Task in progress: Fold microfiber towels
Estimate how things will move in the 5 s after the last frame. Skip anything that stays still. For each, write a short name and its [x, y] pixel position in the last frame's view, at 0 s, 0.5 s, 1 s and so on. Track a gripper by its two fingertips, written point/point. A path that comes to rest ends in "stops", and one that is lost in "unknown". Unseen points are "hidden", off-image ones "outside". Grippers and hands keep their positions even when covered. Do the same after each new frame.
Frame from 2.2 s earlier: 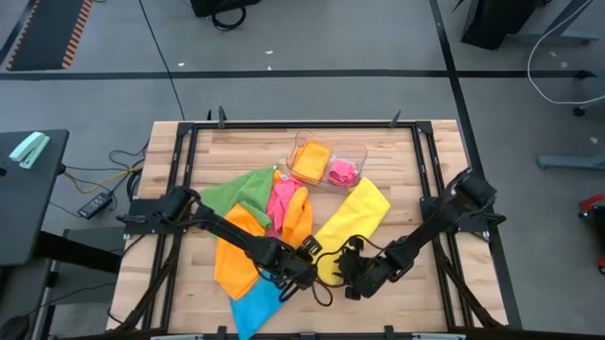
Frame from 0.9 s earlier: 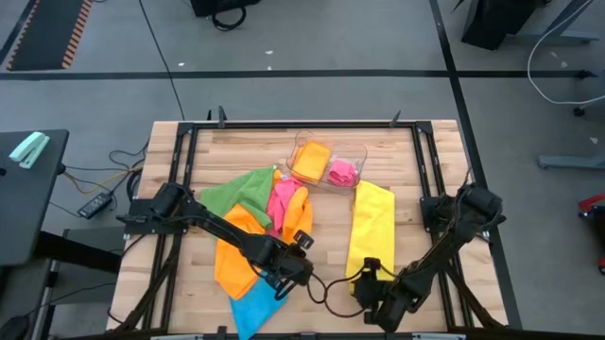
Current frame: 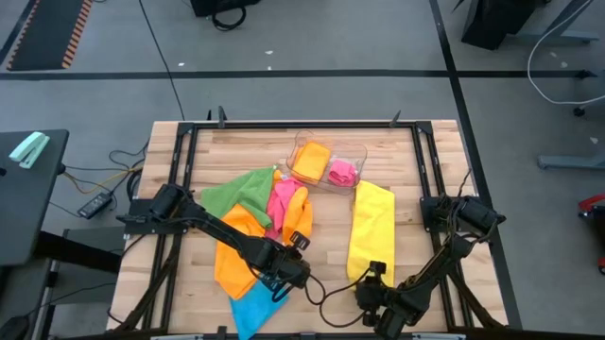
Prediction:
yellow microfiber towel: [372, 235] [371, 242] [372, 308] [367, 323] [360, 304] [356, 280] [351, 259] [351, 261] [351, 264] stops
robot's left gripper: [298, 260]/[295, 263] [299, 264]/[297, 266] [298, 270]/[296, 273] [298, 269]/[296, 271] [299, 270]/[298, 272] [300, 268]/[298, 270] [302, 265]/[300, 267] [304, 266]/[304, 267] stops
robot's right gripper: [355, 289]/[356, 283] [358, 294]/[358, 293] [377, 329]/[377, 328] [393, 312]/[393, 312] [358, 259]/[358, 259] [349, 221]/[349, 221] [341, 200]/[341, 200] [338, 223]/[338, 223] [338, 240]/[338, 240] [338, 251]/[338, 251] [341, 260]/[340, 255]

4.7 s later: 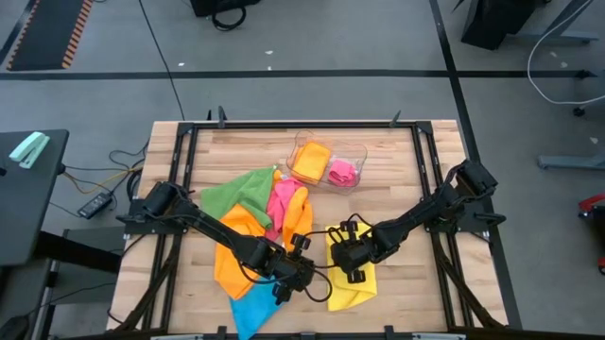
robot's right gripper: [339, 255]/[339, 254] [341, 263]/[339, 254] [341, 259]/[341, 248] [325, 245]/[326, 235] [330, 239]/[330, 230] [330, 238]/[331, 230] [346, 239]/[346, 231] [349, 239]/[350, 231] [349, 231]/[351, 222] [354, 236]/[356, 224] [356, 236]/[356, 235]

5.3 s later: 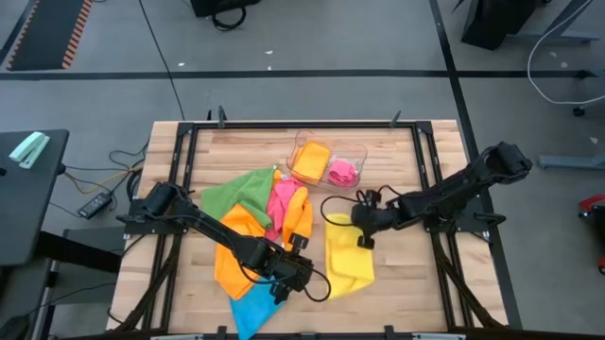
yellow microfiber towel: [349, 254] [344, 229] [344, 237] [344, 245] [345, 249] [347, 249] stops
robot's right gripper: [352, 220]/[352, 219] [352, 199]/[352, 198] [347, 224]/[347, 223] [350, 242]/[350, 241] [354, 258]/[352, 252] [350, 251]/[350, 239] [332, 245]/[332, 234] [338, 249]/[339, 238] [348, 246]/[348, 236] [357, 242]/[358, 234] [351, 254]/[350, 246]

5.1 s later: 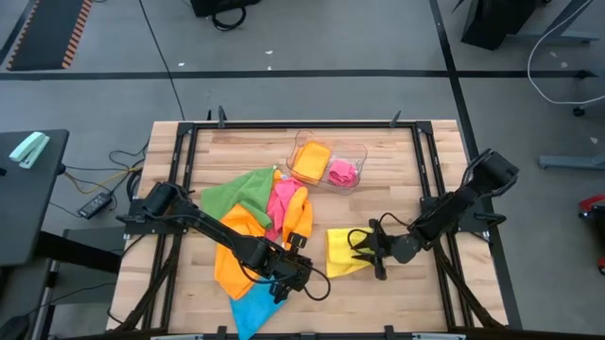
yellow microfiber towel: [351, 251] [351, 251] [351, 251] [351, 251] [351, 249] [354, 237] [349, 231] [347, 254] [346, 272] [348, 274] [353, 271]
robot's left gripper: [302, 266]/[302, 267] [302, 266]/[302, 267] [303, 266]/[302, 267] [303, 266]/[302, 267] [302, 266]/[302, 267] [301, 267]/[301, 268] [302, 268]/[302, 269] [304, 268]/[303, 269] [318, 273]/[317, 275] [333, 280]/[332, 282] [341, 279]/[340, 281]
robot's right gripper: [351, 257]/[351, 248] [353, 258]/[352, 250] [351, 239]/[352, 228] [353, 241]/[355, 227] [353, 242]/[353, 236] [354, 218]/[355, 217] [351, 217]/[351, 216] [347, 229]/[347, 227] [351, 258]/[350, 256] [353, 263]/[350, 251] [363, 272]/[362, 260]

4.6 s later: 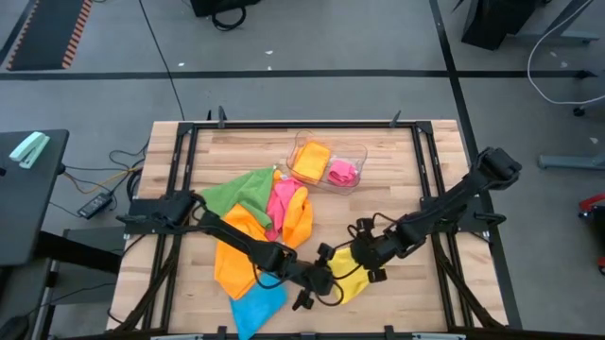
yellow microfiber towel: [349, 274] [354, 270] [357, 254] [357, 247] stops
robot's left gripper: [338, 279]/[337, 281] [340, 285]/[339, 286] [345, 291]/[344, 293] [347, 272]/[347, 274] [352, 259]/[351, 261] [352, 265]/[351, 269] [356, 274]/[353, 284] [367, 269]/[364, 281] [367, 263]/[364, 273] [365, 259]/[362, 269] [363, 262]/[363, 262]
robot's right gripper: [355, 261]/[353, 248] [366, 273]/[365, 261] [371, 251]/[367, 241] [366, 242]/[362, 231] [371, 263]/[371, 250] [370, 263]/[373, 252] [371, 262]/[375, 251] [381, 265]/[384, 254] [378, 265]/[382, 254] [378, 266]/[381, 255] [376, 273]/[378, 261]

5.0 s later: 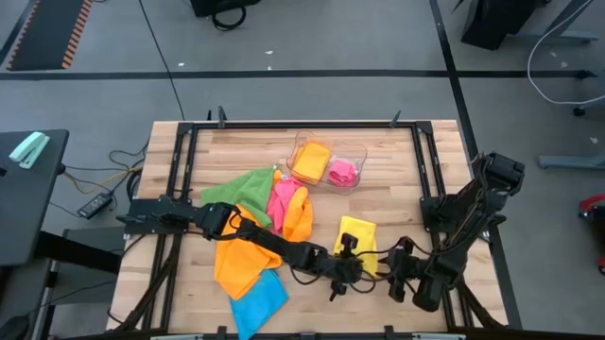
yellow microfiber towel: [356, 246] [354, 248] [355, 249] [353, 251] [352, 253] [352, 254] [352, 257] [354, 265] [357, 270] stops
robot's left gripper: [363, 262]/[363, 262] [362, 261]/[362, 262] [364, 259]/[364, 260] [365, 259]/[365, 260] [364, 259]/[364, 260] [362, 260]/[362, 260] [361, 268]/[361, 270] [365, 273]/[365, 275] [369, 279]/[369, 282] [375, 287]/[372, 298] [356, 273]/[351, 285]
robot's right gripper: [376, 273]/[378, 261] [381, 275]/[384, 264] [374, 273]/[377, 261] [360, 264]/[363, 253] [356, 273]/[358, 261] [356, 276]/[358, 265] [363, 288]/[365, 277] [379, 270]/[383, 259] [379, 260]/[384, 250] [374, 254]/[379, 244] [382, 267]/[384, 255]

